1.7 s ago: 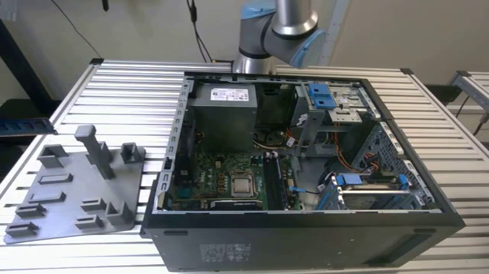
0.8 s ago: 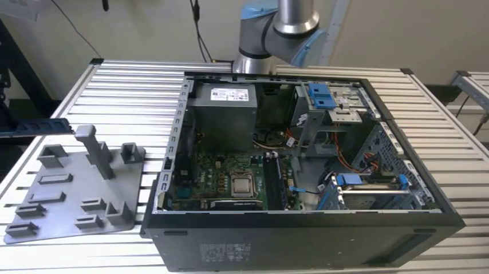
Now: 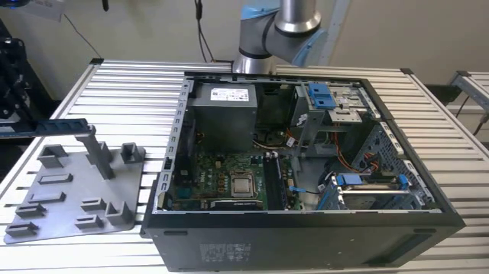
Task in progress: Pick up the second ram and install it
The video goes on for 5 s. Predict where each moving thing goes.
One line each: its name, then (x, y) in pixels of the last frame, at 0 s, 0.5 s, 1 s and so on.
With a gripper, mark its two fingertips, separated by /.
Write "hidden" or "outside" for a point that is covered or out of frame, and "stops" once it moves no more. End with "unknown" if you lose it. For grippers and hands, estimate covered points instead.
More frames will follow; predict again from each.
RAM stick: (33, 128) (46, 128) (60, 128) (74, 128) (89, 128) (104, 128) (114, 128) (121, 129) (125, 129) (131, 128) (139, 127)
gripper: (26, 132)/(25, 134) (40, 131)/(38, 134) (53, 131)/(52, 133) (68, 131)/(67, 133) (84, 131)/(84, 133) (99, 130)/(98, 133) (111, 130)/(110, 132) (117, 130)/(117, 132) (121, 130)/(120, 132) (125, 129)/(124, 131) (134, 128)/(133, 130)

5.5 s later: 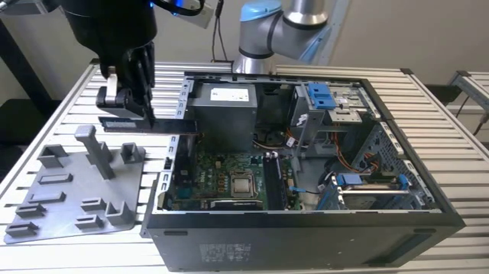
RAM stick: (149, 126) (162, 124) (175, 123) (188, 122) (201, 121) (213, 120) (227, 119) (241, 118) (254, 117) (267, 117) (280, 116)
gripper: (145, 127)/(145, 129) (158, 125)/(158, 127) (171, 124)/(171, 126) (184, 123)/(184, 125) (197, 121)/(197, 124) (210, 120)/(210, 122) (223, 119)/(223, 121) (236, 118)/(236, 120) (249, 117)/(250, 119) (263, 116)/(263, 118) (275, 115)/(276, 117)

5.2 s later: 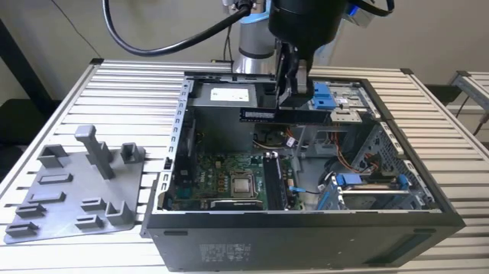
RAM stick: (285, 116) (296, 116) (301, 116) (302, 116) (300, 111) (299, 107) (296, 99) (293, 92) (291, 86) stops
gripper: (280, 114)/(281, 116) (292, 114)/(293, 116) (298, 114)/(298, 116) (298, 114)/(298, 116) (297, 112)/(298, 114) (294, 104)/(295, 106) (292, 97)/(292, 98) (289, 90)/(290, 91) (287, 84)/(288, 85) stops

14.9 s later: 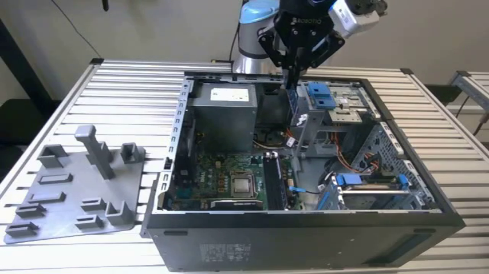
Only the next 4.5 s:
RAM stick: (292, 92) (292, 92) (292, 93) (293, 94) (293, 95) (293, 95) (294, 97) (295, 101) stops
gripper: (291, 85)/(288, 85) (291, 85)/(288, 85) (291, 85)/(288, 85) (293, 87)/(290, 86) (293, 88)/(291, 88) (294, 88)/(291, 88) (294, 90)/(291, 90) (294, 94)/(292, 94) stops

